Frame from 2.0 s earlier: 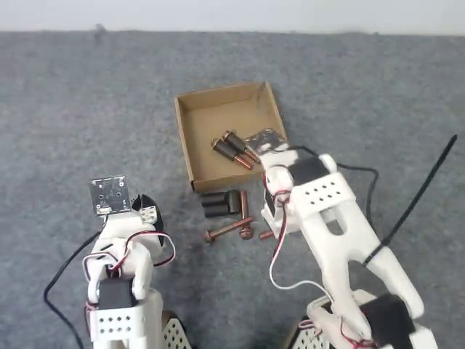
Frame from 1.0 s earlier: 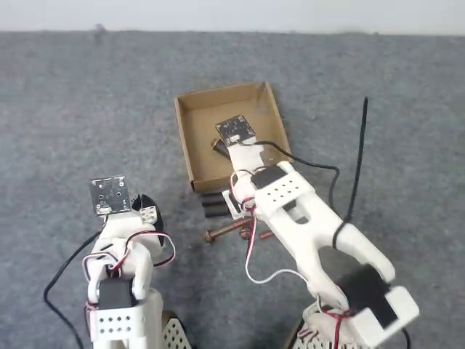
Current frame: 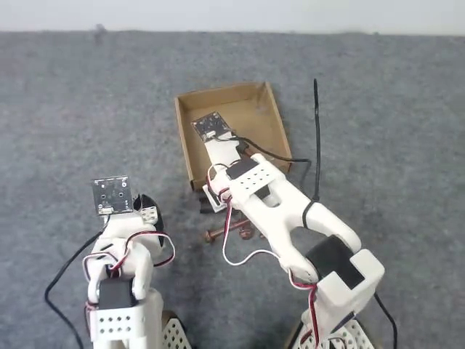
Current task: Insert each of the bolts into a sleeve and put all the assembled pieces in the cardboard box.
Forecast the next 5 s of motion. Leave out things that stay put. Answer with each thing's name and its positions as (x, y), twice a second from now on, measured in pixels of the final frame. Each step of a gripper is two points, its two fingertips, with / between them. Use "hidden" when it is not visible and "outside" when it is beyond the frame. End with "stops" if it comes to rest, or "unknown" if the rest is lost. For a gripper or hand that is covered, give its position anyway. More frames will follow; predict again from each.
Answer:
copper bolt: (228, 230) (229, 228) (231, 231) (232, 234) (234, 236) stops
copper bolt: (245, 215) (248, 219) (253, 222) (258, 225) stops
left gripper: (139, 195)/(144, 195) (139, 195)/(144, 194) (139, 195)/(144, 194) (139, 195)/(144, 194) (139, 195)/(144, 194) (142, 187)/(147, 187) (164, 184)/(169, 185) (185, 193)/(192, 196) (224, 225)/(230, 229) (224, 235)/(236, 248) (218, 233)/(232, 248)
right gripper: (222, 204)/(240, 194) (227, 209)/(239, 201) (234, 204)/(246, 197) (241, 200)/(254, 193) (290, 210)/(304, 207) (334, 229)/(347, 228) (344, 234)/(357, 234) stops

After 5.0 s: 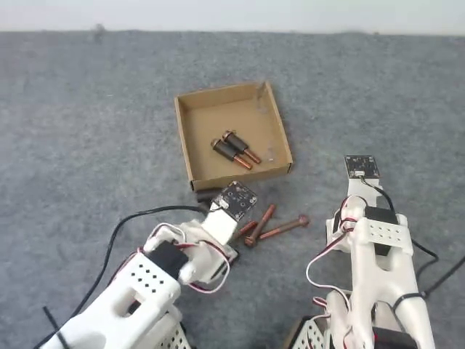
copper bolt: (235, 237) (235, 237) (235, 237) (235, 237) (214, 238) (187, 236) (179, 235) (180, 236) (179, 226) (177, 214) (179, 200)
left gripper: (218, 233)/(232, 248) (218, 234)/(230, 248) (220, 236)/(230, 249) (222, 238)/(230, 249) (201, 236)/(204, 244) (173, 227)/(175, 235) (159, 216)/(167, 224) (164, 225)/(172, 235) (165, 222)/(173, 232) (165, 209)/(176, 217) (167, 200)/(180, 199)

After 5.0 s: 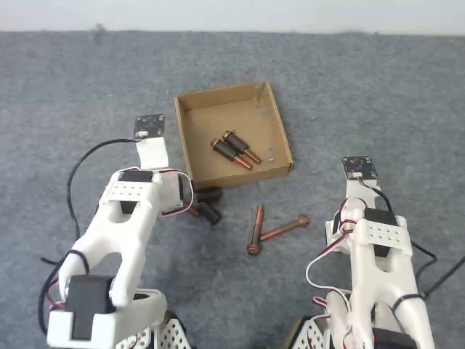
copper bolt: (179, 200) (179, 200) (179, 201) (178, 201) (171, 205) (171, 210) (176, 210) (175, 210) (172, 214) (169, 213) (166, 212)
left gripper: (167, 200)/(180, 199) (163, 200)/(179, 196) (161, 202)/(179, 194) (163, 206)/(180, 197) (163, 203)/(175, 198) (163, 206)/(177, 203) (166, 203)/(184, 200) (167, 199)/(180, 197) (164, 204)/(175, 201) (160, 204)/(171, 200) (157, 202)/(168, 198)
right gripper: (344, 233)/(357, 233) (344, 233)/(357, 233) (344, 233)/(357, 233) (344, 233)/(357, 233) (344, 233)/(357, 233) (344, 233)/(357, 233) (344, 233)/(357, 233) (344, 233)/(357, 233) (344, 223)/(357, 222) (325, 178)/(339, 176) (301, 137)/(315, 133)

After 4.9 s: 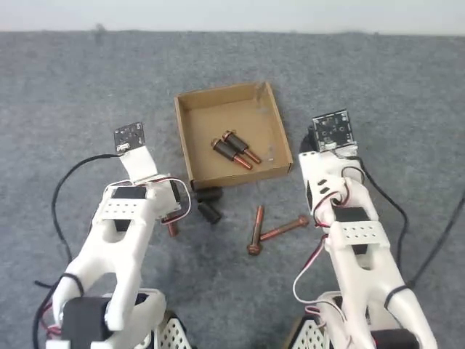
black sleeve: (314, 135) (283, 137) (251, 140) (244, 160) (236, 180) (236, 185) (238, 186) (238, 186) (236, 187) (234, 189) (232, 190)
copper bolt: (166, 212) (166, 212) (166, 212) (166, 212) (166, 212) (166, 206) (166, 201) hidden hidden (204, 120) (216, 139)
left gripper: (157, 202)/(168, 198) (157, 202)/(168, 198) (157, 202)/(168, 198) (157, 202)/(168, 198) (157, 202)/(168, 198) (157, 195)/(168, 191) (154, 170)/(165, 166) (163, 130)/(174, 127) (185, 111)/(196, 110) (197, 112)/(208, 112) (208, 129)/(220, 130)
right gripper: (307, 137)/(321, 133) (276, 139)/(290, 133) (244, 141)/(258, 134) (237, 162)/(251, 154) (229, 183)/(243, 175) (229, 189)/(244, 180) (230, 190)/(246, 180) (230, 190)/(246, 180) (229, 191)/(244, 181) (226, 192)/(241, 182) (225, 193)/(240, 183)

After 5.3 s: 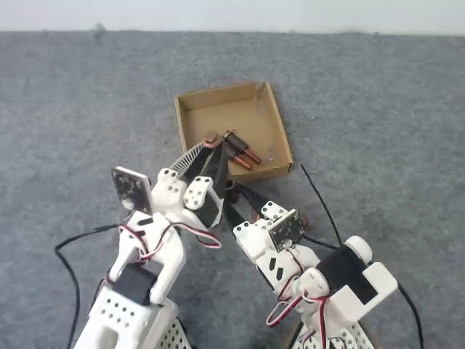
copper bolt: (215, 153) (218, 165) (219, 167) (219, 168) (220, 168) (221, 169) (223, 171) (225, 173) (222, 174) (230, 184) (232, 187)
left gripper: (206, 142)/(219, 144) (208, 156)/(222, 158) (206, 155)/(221, 156) (203, 154)/(219, 153) (205, 154)/(220, 155) (206, 155)/(222, 156) (209, 157)/(224, 158) (212, 160)/(226, 161) (208, 160)/(222, 161) (219, 172)/(233, 174) (221, 175)/(240, 179)

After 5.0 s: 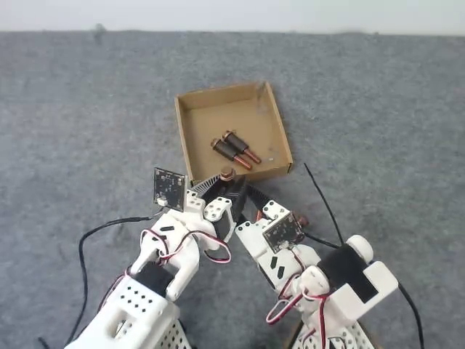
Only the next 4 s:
black sleeve: hidden hidden hidden (239, 192) (245, 189) (250, 174) (255, 150) (259, 127) (261, 126)
copper bolt: (232, 187) (233, 189) (235, 192) (239, 192) (246, 190) (251, 175) (256, 152) (260, 129) (262, 128)
left gripper: (221, 175)/(240, 179) (221, 174)/(244, 179) (221, 172)/(247, 178) (205, 170)/(228, 175) (164, 168)/(175, 168) (147, 175)/(153, 174) (146, 190)/(152, 189) (144, 204)/(150, 204) (144, 207)/(150, 207)
right gripper: (227, 195)/(241, 184) (228, 195)/(242, 184) (228, 195)/(243, 184) (231, 194)/(247, 183) (237, 191)/(254, 182) (243, 176)/(259, 168) (248, 152)/(262, 146) (253, 129)/(266, 124) (255, 128)/(268, 123)

